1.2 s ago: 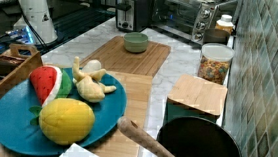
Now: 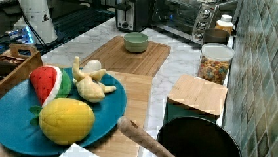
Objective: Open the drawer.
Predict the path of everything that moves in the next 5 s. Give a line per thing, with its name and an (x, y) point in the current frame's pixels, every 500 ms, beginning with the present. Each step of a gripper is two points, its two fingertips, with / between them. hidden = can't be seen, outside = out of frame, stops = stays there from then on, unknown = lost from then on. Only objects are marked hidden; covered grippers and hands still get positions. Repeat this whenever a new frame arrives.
wooden drawer: hidden hidden hidden hidden hidden hidden hidden hidden hidden (91, 74) (96, 64)
black robot gripper: outside outside (101, 46)/(113, 39) (98, 55)/(110, 48) (94, 63)/(107, 57) (91, 71)/(104, 66) (90, 77)/(101, 73) (92, 74)/(102, 71) (95, 66)/(106, 63) (99, 57)/(110, 55) (105, 50)/(113, 47)

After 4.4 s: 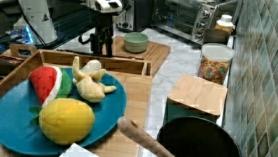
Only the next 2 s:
wooden drawer: (90, 75) (95, 66) (98, 60) stops
black robot gripper: (98, 59)/(109, 57) (104, 51)/(113, 49) (107, 47)/(115, 44) (107, 46)/(116, 43) (107, 46)/(116, 42)

